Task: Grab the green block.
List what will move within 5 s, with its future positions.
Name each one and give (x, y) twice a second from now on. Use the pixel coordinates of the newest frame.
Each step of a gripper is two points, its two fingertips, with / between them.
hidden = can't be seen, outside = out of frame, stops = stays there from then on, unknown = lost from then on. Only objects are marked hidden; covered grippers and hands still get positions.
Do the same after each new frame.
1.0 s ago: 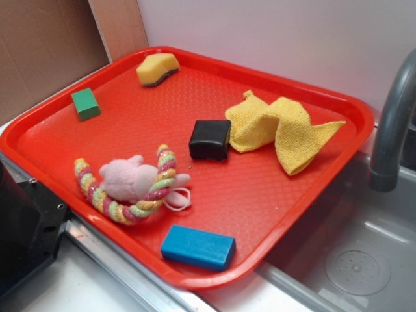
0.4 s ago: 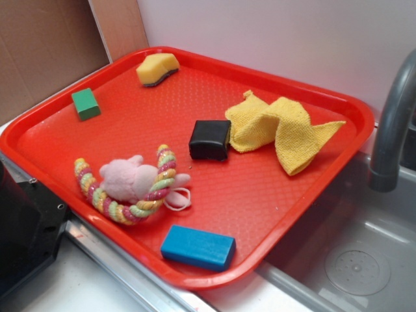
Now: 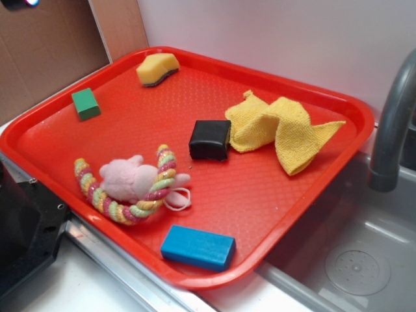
green block: (86, 104) (86, 104) (86, 104) (87, 104) (93, 102) (97, 101) (100, 100) (99, 104) (81, 126) hidden hidden
robot's right gripper: (37, 8)/outside (51, 60)/(98, 46) (59, 86)/(103, 79) (76, 102)/(118, 97) (82, 102)/(123, 97) (80, 109)/(123, 106) (89, 107)/(129, 104) (95, 106)/(126, 101) (94, 111)/(118, 112) (41, 70)/(60, 75) outside

